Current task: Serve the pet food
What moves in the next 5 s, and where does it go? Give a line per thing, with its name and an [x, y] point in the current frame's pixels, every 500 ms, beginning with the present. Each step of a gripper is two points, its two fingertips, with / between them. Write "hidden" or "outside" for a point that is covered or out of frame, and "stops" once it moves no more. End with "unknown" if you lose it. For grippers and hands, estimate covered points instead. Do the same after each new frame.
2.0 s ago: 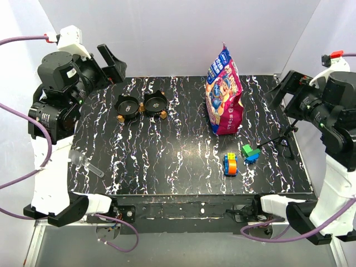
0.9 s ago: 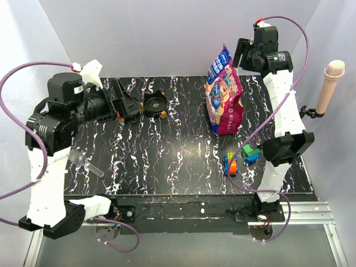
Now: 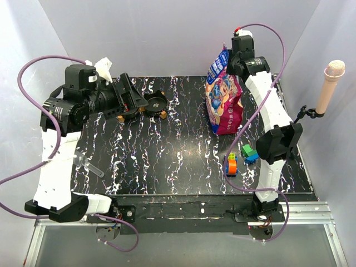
pink and blue pet food bag: [224, 95] [214, 112] [201, 121] [191, 130] [187, 135] [188, 137] [191, 137] stops
orange and blue toy car: [231, 165] [231, 165] [234, 180] stops
robot's left gripper: [128, 110]/[147, 102] [132, 113]/[151, 105] [136, 115]/[153, 108] [144, 118]/[158, 109] [157, 123]/[166, 107] [177, 119]/[182, 110] [175, 115]/[181, 107] [178, 113]/[187, 99] [192, 112]/[194, 109] [189, 112]/[190, 110] [189, 112]/[190, 110]
robot's right gripper: [231, 70]/[233, 70] [213, 89]/[214, 89] [194, 101]/[195, 102] [181, 117]/[182, 117] [178, 120]/[179, 120] [178, 122]/[186, 119] [186, 117]/[194, 112] [198, 115]/[207, 111] [201, 117]/[205, 116] [199, 115]/[204, 114] [197, 114]/[200, 112]

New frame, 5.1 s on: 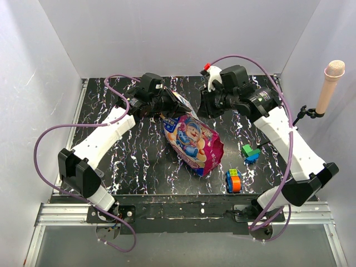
pink and blue pet food bag: [193, 137] [193, 137] [193, 137] [193, 137] [193, 137] [193, 137] [193, 138] [190, 138] [187, 139] [183, 141] [182, 142]
robot's left gripper: [189, 112]/[190, 110] [189, 112]/[190, 110] [189, 112]/[191, 110] [190, 111]/[191, 108] [190, 111]/[192, 108] [188, 115]/[195, 106] [192, 113]/[193, 112] [184, 117]/[184, 116] [182, 118]/[183, 117] [176, 122]/[177, 121] [177, 122]/[178, 121]
robot's right gripper: [196, 114]/[200, 112] [194, 116]/[198, 114] [195, 116]/[198, 114] [200, 115]/[203, 113] [208, 117]/[212, 114] [209, 119]/[214, 116] [207, 136]/[218, 129] [195, 145]/[206, 135] [198, 137]/[200, 136] [177, 153]/[184, 146] [177, 132]/[183, 128]

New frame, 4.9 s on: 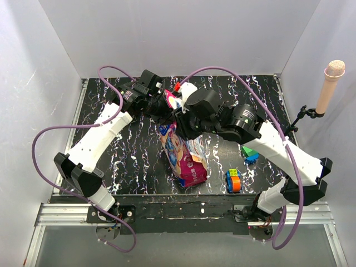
robot's left gripper: [177, 121]/[178, 121] [178, 122]/[179, 121] [180, 121]/[181, 120] [181, 121]/[182, 120] [182, 121]/[183, 120] [175, 119]/[186, 109] [172, 125]/[178, 118] [179, 130]/[182, 126] [184, 131]/[185, 130] [182, 131]/[183, 130] [179, 131]/[180, 130]
robot's right gripper: [175, 133]/[182, 128] [177, 131]/[183, 127] [176, 128]/[180, 126] [179, 127]/[182, 125] [183, 131]/[187, 128] [183, 132]/[184, 132] [185, 132]/[186, 131] [184, 132]/[186, 131] [186, 132]/[187, 132] [183, 135]/[187, 133] [188, 131]/[190, 131]

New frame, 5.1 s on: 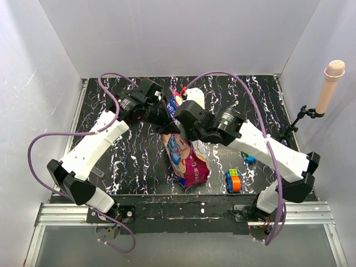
pink and blue pet food bag: [186, 141] [185, 142] [183, 142] [183, 142] [182, 142] [183, 142] [184, 141] [190, 138] [207, 123] [210, 120] [194, 134]
robot's left gripper: [178, 132]/[179, 131] [176, 130]/[177, 129] [171, 130]/[172, 129] [164, 130]/[168, 129] [166, 124]/[171, 123] [169, 124]/[170, 124] [173, 124]/[174, 123] [174, 124]/[175, 124] [193, 111]/[194, 110] [184, 118]/[185, 117] [158, 153]/[162, 150]
robot's right gripper: [191, 131]/[192, 130] [181, 132]/[190, 130] [189, 124]/[196, 123] [193, 125]/[195, 125] [188, 124]/[195, 123] [188, 121]/[195, 121] [191, 115]/[193, 115] [204, 122]/[206, 122] [221, 106]/[223, 106] [213, 92]/[214, 91] [176, 118]/[177, 117]

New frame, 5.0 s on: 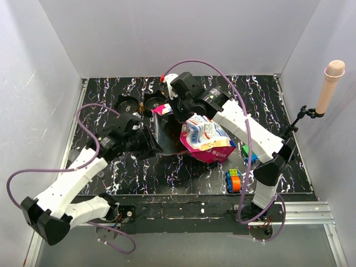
pink and blue pet food bag: [193, 135] [192, 137] [198, 138] [207, 139] [209, 142] [211, 145] stops
clear plastic scoop: [85, 162] [85, 162] [85, 162] [85, 162] [85, 162] [85, 162] [86, 161] [102, 158] [134, 158] [149, 161] [150, 161]
robot's left gripper: [155, 154]/[162, 150] [139, 165]/[149, 156] [175, 152]/[177, 147] [187, 136]/[188, 132] [152, 146]/[160, 136] [100, 174]/[112, 158] [94, 175]/[102, 160] [104, 171]/[106, 168] [150, 177]/[154, 175] [149, 173]/[157, 170] [148, 169]/[153, 167]
robot's right gripper: [176, 118]/[177, 117] [176, 123]/[177, 122] [177, 131]/[178, 130] [195, 135]/[196, 134] [190, 133]/[191, 132] [191, 133]/[192, 132] [196, 138]/[197, 137] [197, 137]/[198, 137] [194, 134]/[195, 134] stops

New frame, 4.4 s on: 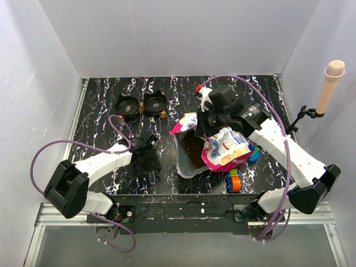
clear plastic scoop: [149, 161] [150, 161] [150, 162] [156, 157] [166, 153] [168, 152] [167, 152] [166, 152] [166, 152] [156, 143] [171, 167]
robot's left gripper: [146, 176]/[158, 172] [150, 171]/[154, 169] [147, 171]/[152, 169] [164, 159]/[165, 159] [171, 160]/[172, 159] [165, 161]/[169, 157] [156, 157]/[172, 152] [155, 165]/[171, 165] [165, 160]/[169, 160] [155, 157]/[159, 156] [171, 180]/[174, 178]

